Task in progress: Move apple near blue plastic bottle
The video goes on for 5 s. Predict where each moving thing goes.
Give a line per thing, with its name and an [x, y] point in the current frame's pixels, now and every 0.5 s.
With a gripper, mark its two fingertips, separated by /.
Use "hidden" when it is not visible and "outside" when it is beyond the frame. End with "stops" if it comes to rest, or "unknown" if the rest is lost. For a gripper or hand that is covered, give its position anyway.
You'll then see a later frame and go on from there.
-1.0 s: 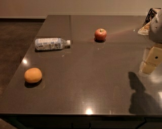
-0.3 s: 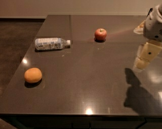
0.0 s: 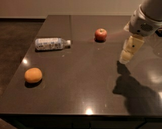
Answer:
red apple: [100, 35] [100, 35] [100, 35] [100, 35] [100, 35] [100, 35] [100, 35] [99, 35] [95, 36] [87, 39] [81, 41]
robot gripper: [123, 62]/[123, 54] [109, 55]/[109, 48] [100, 50]/[101, 44] [98, 46]/[99, 39] [98, 43]/[99, 36] [95, 40]/[96, 34] [93, 38]/[95, 32] [94, 38]/[95, 33] [91, 39]/[92, 34] [83, 42]/[84, 37] [77, 45]/[79, 39]

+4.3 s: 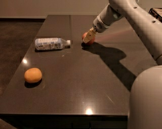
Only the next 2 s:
red apple: [88, 39] [83, 41] [78, 43] [74, 44] [73, 45]
robot gripper: [84, 41]/[86, 36] [79, 44]/[80, 38] [74, 46]/[75, 40] [71, 48]/[72, 42] [70, 49]/[71, 42]

